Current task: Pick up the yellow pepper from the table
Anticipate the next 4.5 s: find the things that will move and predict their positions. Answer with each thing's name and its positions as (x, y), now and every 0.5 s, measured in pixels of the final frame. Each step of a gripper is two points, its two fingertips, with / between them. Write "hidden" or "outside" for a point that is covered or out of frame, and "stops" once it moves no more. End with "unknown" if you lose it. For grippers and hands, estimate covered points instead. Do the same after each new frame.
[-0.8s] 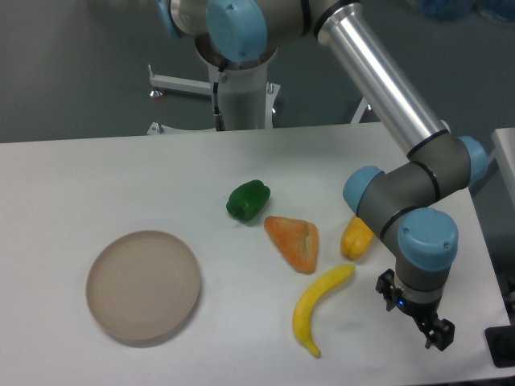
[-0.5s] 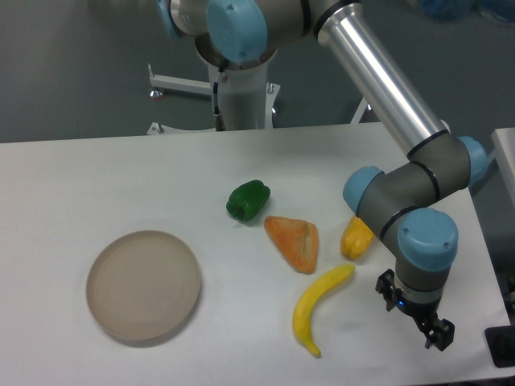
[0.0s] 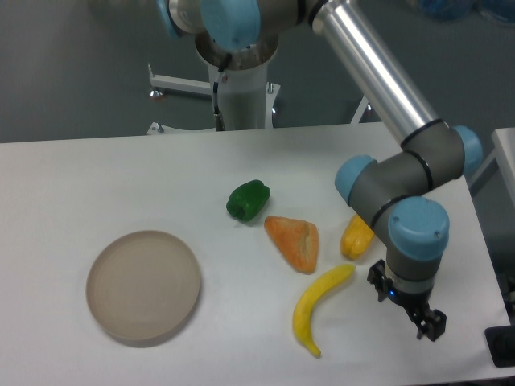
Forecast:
yellow pepper: (360, 236) (360, 236) (360, 236) (360, 236) (360, 236) (360, 236) (359, 236) (359, 237) (360, 246) (358, 259)
gripper: (423, 341)/(386, 305) (411, 287)/(375, 253) (401, 238)/(366, 207) (387, 227)/(354, 197) (394, 231)/(358, 205) (385, 231)/(349, 209) (382, 232)/(346, 210) (372, 229)/(354, 218) (374, 238)/(356, 227) (374, 254)/(356, 241)

